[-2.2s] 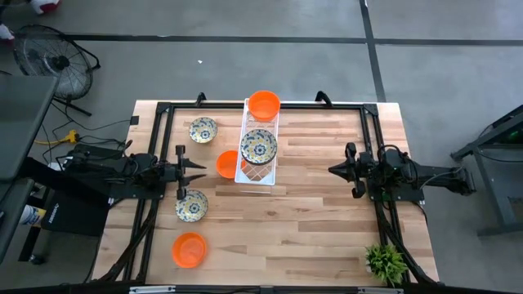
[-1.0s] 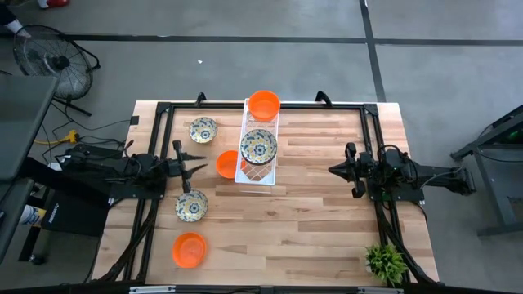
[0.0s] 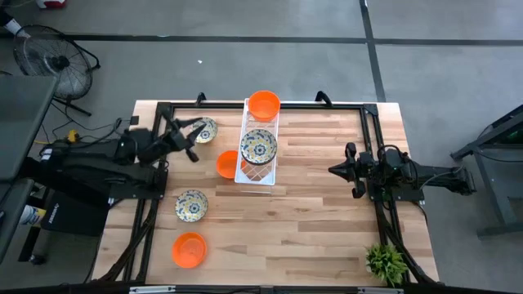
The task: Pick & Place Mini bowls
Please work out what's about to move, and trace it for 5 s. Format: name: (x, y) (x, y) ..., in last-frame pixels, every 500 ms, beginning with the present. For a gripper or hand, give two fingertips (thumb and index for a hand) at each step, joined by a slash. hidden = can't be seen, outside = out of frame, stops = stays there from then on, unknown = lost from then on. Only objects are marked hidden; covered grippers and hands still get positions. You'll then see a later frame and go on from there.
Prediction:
human hand with ring: outside outside outside (157, 292)/(140, 286) (173, 286)/(160, 276) (179, 274)/(169, 264) (182, 263)/(171, 255) (181, 258)/(170, 251) (186, 257)/(175, 251) (183, 256)/(173, 251) (179, 258)/(168, 252)
robot's left gripper: (204, 118)/(207, 123) (215, 99)/(217, 105) (202, 102)/(205, 106) (195, 114)/(199, 117) (191, 119)/(198, 124) (188, 123)/(196, 128) (190, 126)/(198, 130) (189, 126)/(195, 128) (192, 129)/(196, 131) (194, 128)/(197, 130) (196, 127)/(196, 127)

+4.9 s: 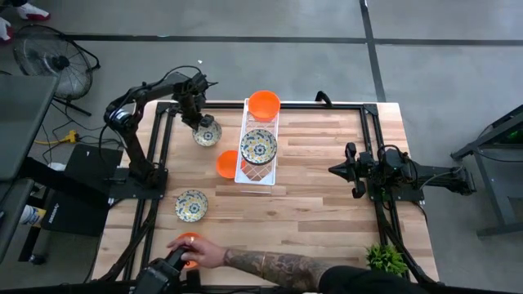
blue and yellow patterned bowl: (207, 133) (206, 128) (208, 124) (211, 119) (218, 118) (227, 123) (236, 130) (249, 133) (254, 137) (257, 140) (260, 143)
human hand with ring: (181, 256)/(171, 250) (168, 266)/(158, 258) (150, 291)/(136, 283) (141, 292)/(127, 291) (149, 292)/(136, 292) outside outside outside outside outside outside
robot's left gripper: (197, 128)/(197, 128) (197, 123)/(197, 123) (200, 119)/(200, 119) (205, 110)/(205, 110) (212, 110)/(212, 110) (223, 115)/(223, 115) (227, 123)/(227, 123) (239, 128)/(239, 128) (247, 131)/(247, 131) (249, 134)/(249, 134) (249, 133)/(250, 135)
robot's right gripper: (328, 170)/(328, 170) (328, 170)/(328, 170) (328, 170)/(328, 170) (328, 170)/(328, 170) (328, 170)/(328, 170) (328, 170)/(328, 170) (328, 170)/(328, 170) (331, 179)/(331, 179) (334, 187)/(334, 187) (336, 191)/(336, 191) (337, 192)/(337, 192)

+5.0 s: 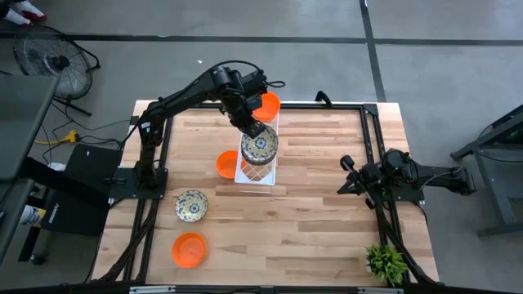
orange plastic bowl: (230, 164) (230, 164) (230, 164) (230, 164) (230, 164) (230, 164) (230, 164) (230, 164) (230, 164) (225, 162) (216, 158)
robot's left gripper: (249, 133)/(250, 135) (248, 132)/(249, 134) (245, 122)/(249, 129) (223, 117)/(230, 128) (204, 131)/(211, 139) (211, 137)/(214, 147) (214, 142)/(216, 151) (216, 144)/(219, 153) (222, 148)/(226, 156) (213, 150)/(217, 159) (200, 144)/(206, 151)

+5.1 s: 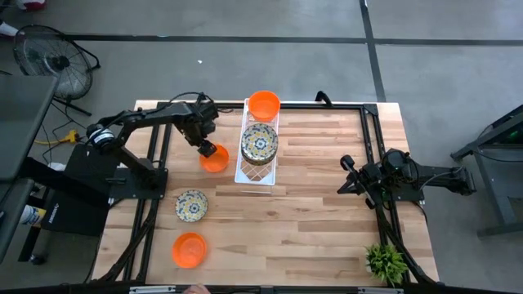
orange plastic bowl: (214, 158) (214, 158) (211, 163) (210, 159) (210, 141) (217, 117) (233, 99) (253, 85) (259, 94) (260, 100) (261, 102)
human hand with ring: outside outside outside outside (157, 292)/(145, 291) (152, 292)/(140, 289) (164, 281)/(156, 275) (190, 261)/(190, 252) (210, 264)/(209, 257) (219, 263)/(216, 258) (216, 266)/(212, 261)
robot's left gripper: (201, 145)/(207, 152) (203, 150)/(206, 155) (202, 153)/(202, 153) (203, 149)/(203, 149) (203, 130)/(203, 130) (207, 109)/(207, 109) (223, 87)/(223, 87) (244, 78)/(244, 78) (249, 86)/(249, 86) (251, 90)/(251, 90) (250, 88)/(252, 91)

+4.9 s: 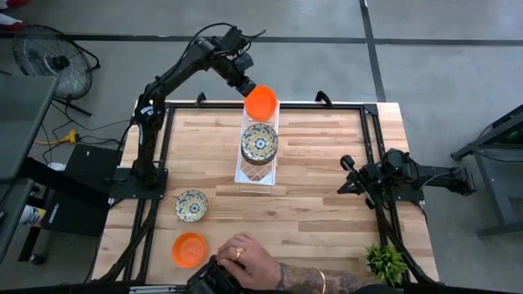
blue and yellow patterned bowl: (191, 206) (191, 206) (191, 206) (191, 206) (191, 206) (191, 206) (191, 206) (196, 205) (206, 188) (217, 166) (227, 145)
human hand with ring: (221, 261)/(217, 256) (197, 284)/(192, 278) outside outside outside outside outside outside outside outside outside
robot's left gripper: (250, 89)/(252, 90) (234, 84)/(237, 88) (212, 101)/(215, 106) (195, 145)/(198, 149) (190, 176)/(191, 181) (189, 185)/(189, 191) (190, 189)/(189, 194) (192, 193)/(192, 193) (203, 183)/(203, 184) (201, 162)/(201, 162) (220, 133)/(220, 134)

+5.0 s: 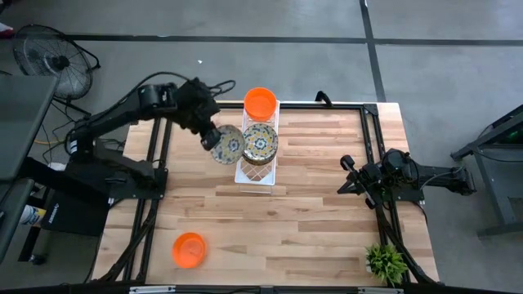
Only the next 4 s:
blue and yellow patterned bowl: (227, 145) (240, 141) (252, 138) (258, 138) stops
robot's left gripper: (220, 133)/(220, 134) (237, 118)/(238, 118) (249, 121)/(249, 121) (253, 126)/(253, 127) (252, 125)/(254, 130) (250, 122)/(252, 128) (219, 130)/(222, 135) (209, 148)/(214, 152) (232, 120)/(236, 125)

